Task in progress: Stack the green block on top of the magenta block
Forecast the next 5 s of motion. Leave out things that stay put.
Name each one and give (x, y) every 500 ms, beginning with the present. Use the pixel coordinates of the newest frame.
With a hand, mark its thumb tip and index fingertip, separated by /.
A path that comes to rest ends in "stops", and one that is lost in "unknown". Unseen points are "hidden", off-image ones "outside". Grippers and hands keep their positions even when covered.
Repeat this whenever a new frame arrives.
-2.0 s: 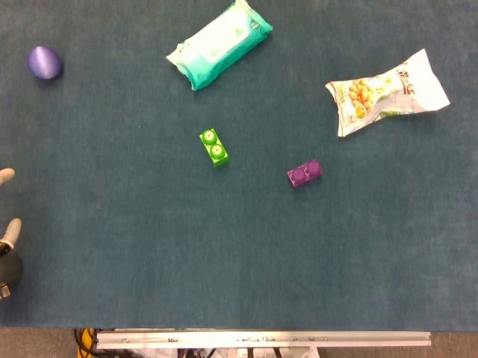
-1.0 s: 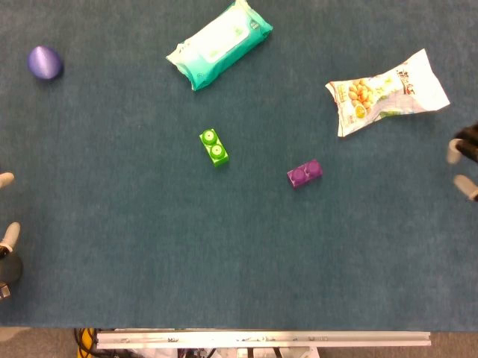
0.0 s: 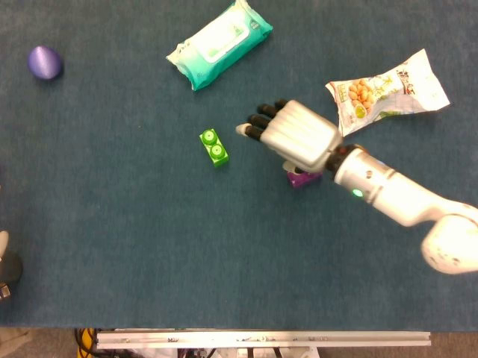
green block: (214, 147) (214, 147) (215, 147) (220, 148) (236, 151) (240, 151) (240, 152) (239, 154) (239, 157) stops
right robot hand: (285, 165)/(239, 131) (258, 160)/(211, 128) (239, 158)/(194, 136) (240, 152)/(204, 137) (252, 150)/(217, 135) (261, 148)/(228, 132) (263, 149)/(232, 131) (257, 154)/(225, 136) (248, 160)/(214, 142) (245, 162)/(210, 143) (245, 159)/(210, 140)

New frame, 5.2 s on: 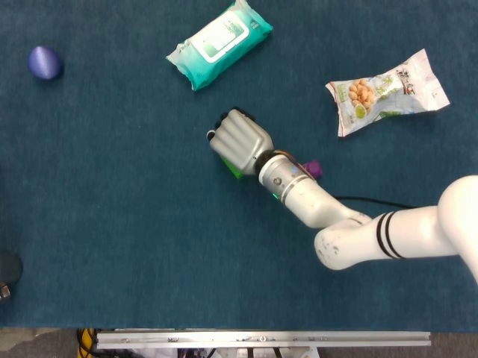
green block: (238, 158) (237, 158) (237, 158) (237, 151) (247, 137) (265, 118) (273, 114) (271, 120) (268, 127) (266, 134) hidden
right robot hand: (246, 157)/(211, 138) (251, 156)/(216, 138) (252, 155)/(220, 135) (255, 150)/(220, 131) (267, 136)/(230, 122) (286, 116)/(248, 108) (293, 110)/(255, 105) (291, 116)/(254, 111) (289, 123)/(249, 118) (284, 133)/(229, 128) (288, 132)/(234, 116)

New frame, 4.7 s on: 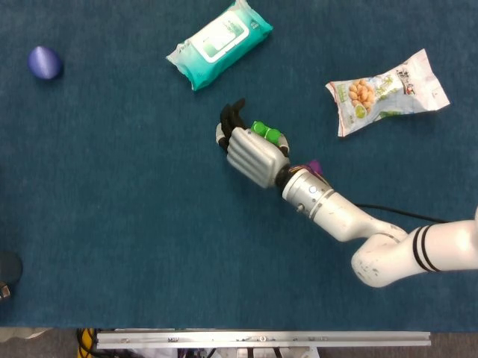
green block: (264, 136) hidden (265, 134) (263, 136) hidden (260, 142) (261, 143) (258, 140) (276, 148) (298, 166) (308, 168)
right robot hand: (282, 136)/(220, 131) (292, 128)/(243, 105) (287, 134)/(254, 114) (274, 142)/(246, 121) (261, 149)/(232, 132) (267, 149)/(246, 131) (267, 151)/(249, 132) (267, 148)/(250, 129) (285, 157)/(268, 137) (307, 174)/(290, 154) (317, 176)/(300, 157)

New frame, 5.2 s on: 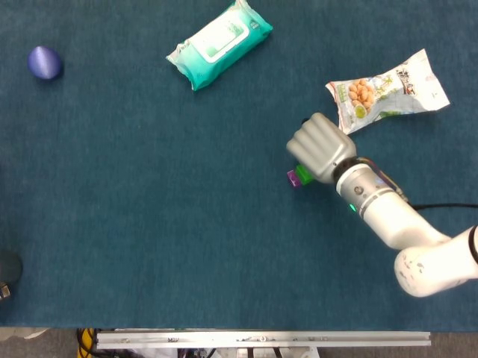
green block: (312, 169) (316, 173) (312, 171) (312, 172) (311, 175) (312, 178) (314, 180) (314, 182) (314, 183) (316, 184) (318, 185)
magenta block: (305, 173) (305, 173) (306, 174) (307, 175) (308, 179) (311, 181) (312, 182) hidden hidden hidden hidden
right robot hand: (321, 177)/(305, 157) (324, 181)/(308, 162) (320, 179)/(304, 160) (320, 180)/(304, 160) (320, 183)/(303, 164) (321, 186)/(304, 167) (321, 188)/(305, 169) (322, 190)/(305, 171) (322, 192)/(304, 173) (327, 188)/(297, 159) (346, 170)/(300, 113)

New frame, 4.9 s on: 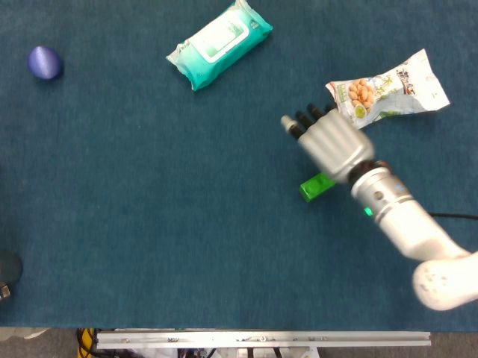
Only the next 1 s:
right robot hand: (333, 176)/(285, 120) (397, 145)/(364, 85) outside

